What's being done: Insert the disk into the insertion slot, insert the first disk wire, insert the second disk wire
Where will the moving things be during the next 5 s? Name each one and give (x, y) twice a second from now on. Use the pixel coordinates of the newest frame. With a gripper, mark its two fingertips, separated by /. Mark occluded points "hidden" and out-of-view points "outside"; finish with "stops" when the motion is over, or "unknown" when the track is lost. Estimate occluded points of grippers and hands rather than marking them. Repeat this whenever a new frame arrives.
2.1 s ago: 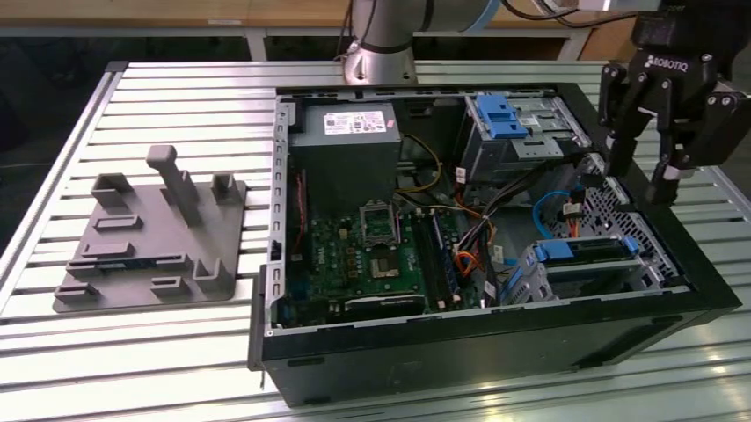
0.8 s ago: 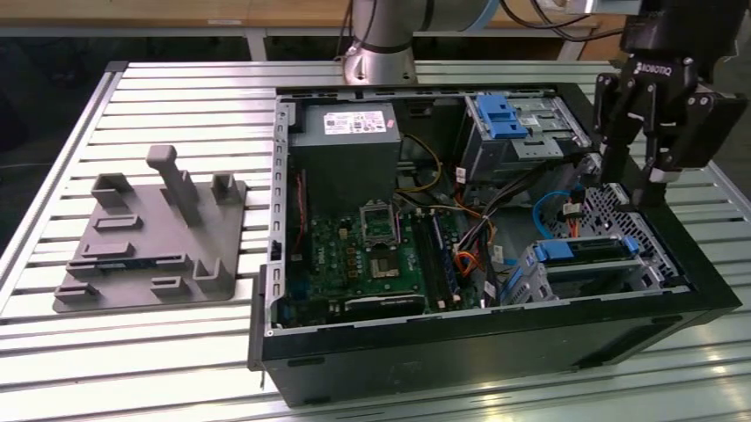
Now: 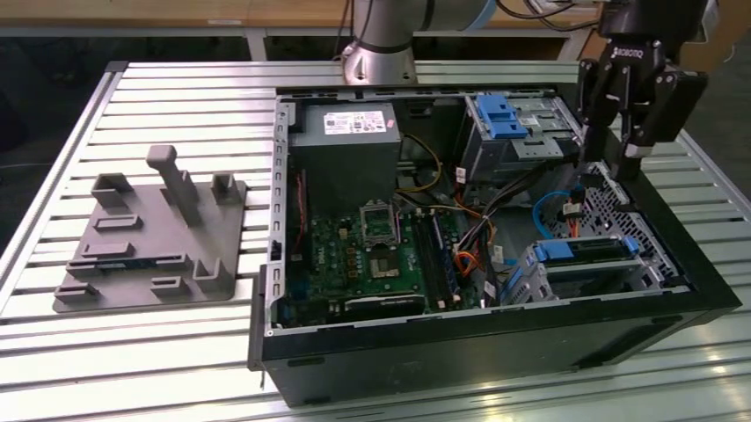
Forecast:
gripper: (589, 165)/(619, 182) (592, 161)/(621, 176) (593, 160)/(619, 174) (591, 167)/(607, 176) (590, 170)/(603, 178) (596, 172)/(610, 180) (592, 176)/(605, 184) stops

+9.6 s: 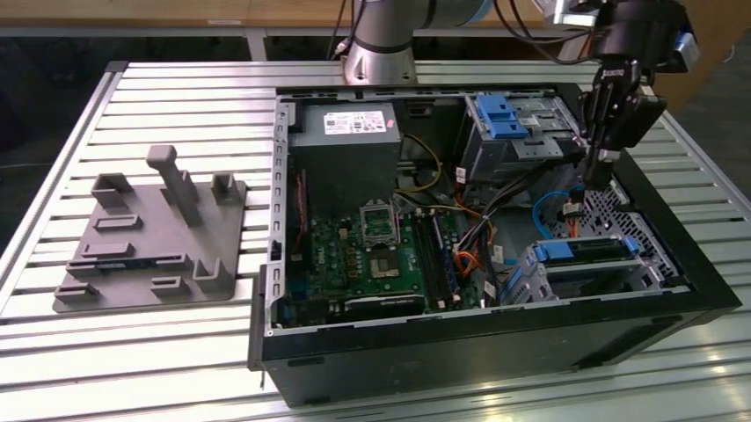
black SATA power connector: (593, 181) (593, 181) (591, 181) (588, 182) (586, 180) (587, 182) (591, 189) (595, 195) (598, 202) stops
gripper: (593, 184)/(595, 185) (597, 185)/(600, 187) (595, 188)/(598, 190) (588, 187)/(591, 189) (586, 184)/(588, 186) (589, 181)/(592, 183) (593, 181)/(596, 183) (596, 190)/(599, 193) (600, 201)/(603, 204) (604, 211)/(607, 214) (602, 208)/(605, 211)

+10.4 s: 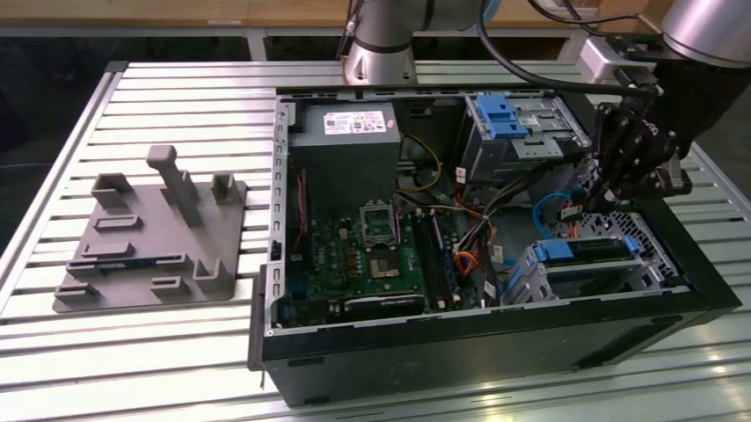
black SATA power connector: (591, 205) (591, 205) (592, 207) (594, 211) (594, 211) (595, 212) (596, 213) (598, 216) (601, 220) (604, 225) (606, 232)
gripper: (593, 207)/(595, 212) (593, 208)/(595, 212) (594, 209)/(596, 214) (596, 213)/(598, 217) (596, 213)/(598, 218) (596, 213)/(599, 218) (597, 213)/(600, 218) (599, 215)/(601, 220) (602, 220)/(604, 225) (604, 225)/(607, 230) (607, 230)/(610, 235)

